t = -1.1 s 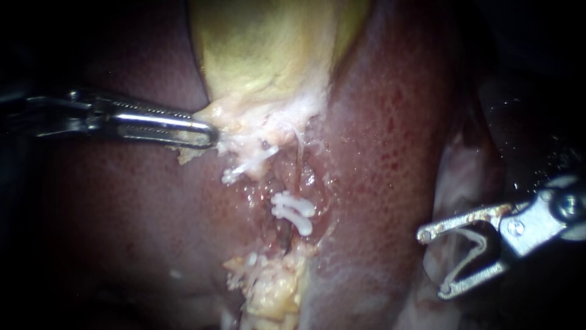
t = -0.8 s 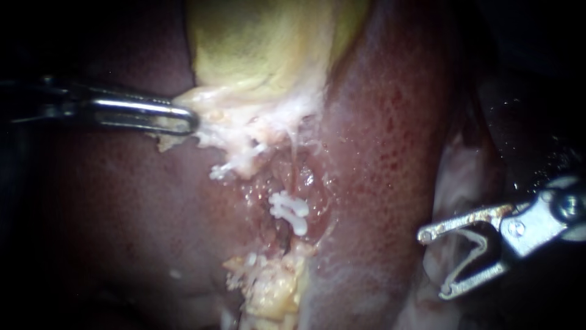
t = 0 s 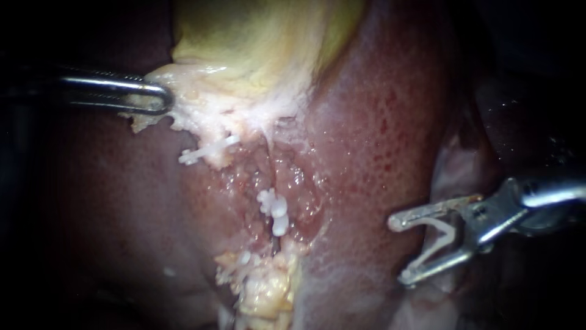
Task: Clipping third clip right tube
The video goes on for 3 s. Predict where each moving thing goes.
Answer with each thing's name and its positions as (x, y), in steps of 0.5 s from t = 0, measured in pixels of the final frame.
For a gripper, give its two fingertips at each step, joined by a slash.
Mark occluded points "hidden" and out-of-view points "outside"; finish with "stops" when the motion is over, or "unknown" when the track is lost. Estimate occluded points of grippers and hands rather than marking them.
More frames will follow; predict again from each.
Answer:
white surgical clip: (431, 244) (366, 216) (318, 164) (290, 158) (273, 173) (265, 176) (261, 168)
right gripper: (391, 223)/(403, 280) (331, 199)/(335, 249) (290, 149)/(282, 188) (265, 146)/(255, 180) (242, 161)/(237, 197) (232, 168)/(230, 198) (229, 166)/(228, 184)

